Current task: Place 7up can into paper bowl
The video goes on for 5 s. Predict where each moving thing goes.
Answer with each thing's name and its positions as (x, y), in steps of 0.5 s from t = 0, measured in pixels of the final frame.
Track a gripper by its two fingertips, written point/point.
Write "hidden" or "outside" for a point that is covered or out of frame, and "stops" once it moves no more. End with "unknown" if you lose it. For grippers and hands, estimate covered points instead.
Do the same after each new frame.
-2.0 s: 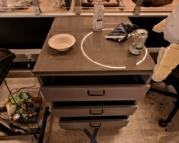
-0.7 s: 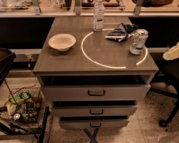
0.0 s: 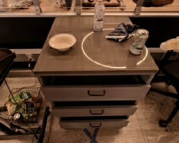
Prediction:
green and white 7up can: (139, 42) (139, 42) (139, 42) (139, 42) (139, 42) (139, 42) (139, 42) (138, 42) (138, 42) (136, 42) (133, 39)
robot gripper with yellow fingers: (161, 46)/(178, 26) (160, 47)/(178, 27) (153, 49)/(176, 29) (146, 50)/(172, 31) (142, 51)/(167, 32) (137, 49)/(159, 31) (133, 48)/(154, 30) (131, 45)/(145, 33) (132, 42)/(138, 35) (131, 42)/(137, 35) (128, 40)/(133, 33)

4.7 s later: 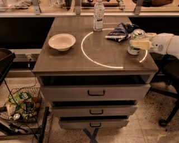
green and white 7up can: (136, 42) (131, 38) (119, 33) (103, 28) (89, 23) (74, 22) (67, 25) (65, 27) (63, 28) (63, 29) (63, 31)
robot gripper with yellow fingers: (131, 42)/(136, 35) (126, 39)/(131, 31) (113, 34)/(119, 26) (97, 27)/(102, 19) (82, 22)/(88, 15) (67, 21)/(73, 14) (60, 24)/(65, 17) (58, 26)/(63, 19) (57, 28)/(62, 20) (56, 29)/(61, 22) (56, 31)/(61, 24)

